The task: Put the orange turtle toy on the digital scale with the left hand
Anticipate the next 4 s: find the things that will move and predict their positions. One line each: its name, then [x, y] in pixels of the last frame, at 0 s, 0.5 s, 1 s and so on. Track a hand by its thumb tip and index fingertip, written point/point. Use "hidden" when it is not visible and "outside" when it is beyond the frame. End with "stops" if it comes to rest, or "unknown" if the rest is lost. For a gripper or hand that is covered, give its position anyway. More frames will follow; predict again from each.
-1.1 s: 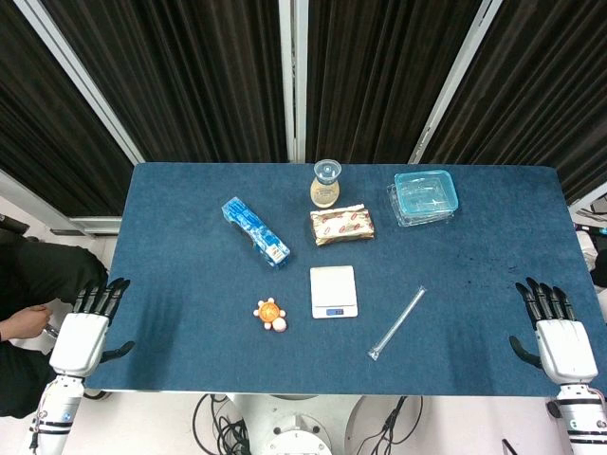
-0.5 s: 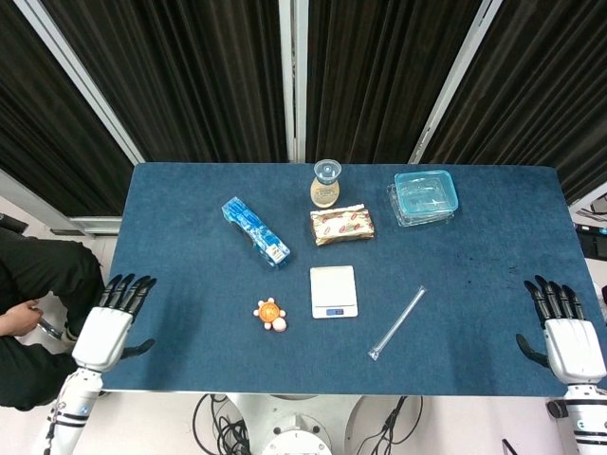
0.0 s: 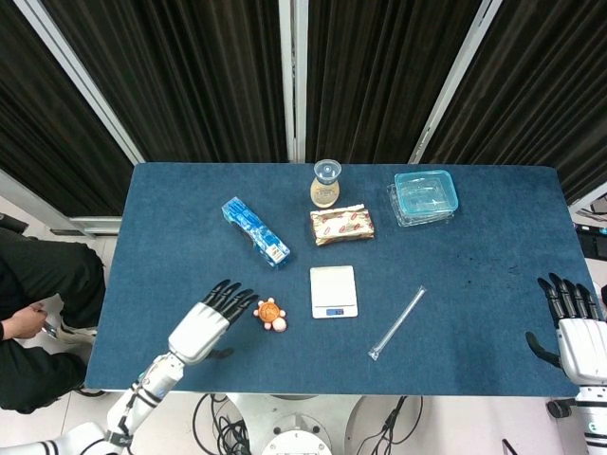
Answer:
orange turtle toy: [270, 314] [270, 314] [270, 315] [272, 312] [292, 304] [325, 296] [336, 286] stops
left robot hand: [232, 351]/[258, 296] [263, 341]/[288, 297] [268, 335]/[287, 304] [273, 326]/[284, 305] [297, 315]/[304, 296] [331, 306]/[336, 287] [344, 298]/[354, 270] [334, 297]/[354, 253] [319, 294]/[339, 246]
right robot hand: [528, 333]/[539, 279] [535, 336]/[546, 281] [538, 336]/[550, 282] [536, 336]/[548, 282] [541, 334]/[556, 280] [549, 329]/[568, 277] [553, 329]/[573, 277] [554, 327]/[573, 275] [546, 326]/[562, 274]

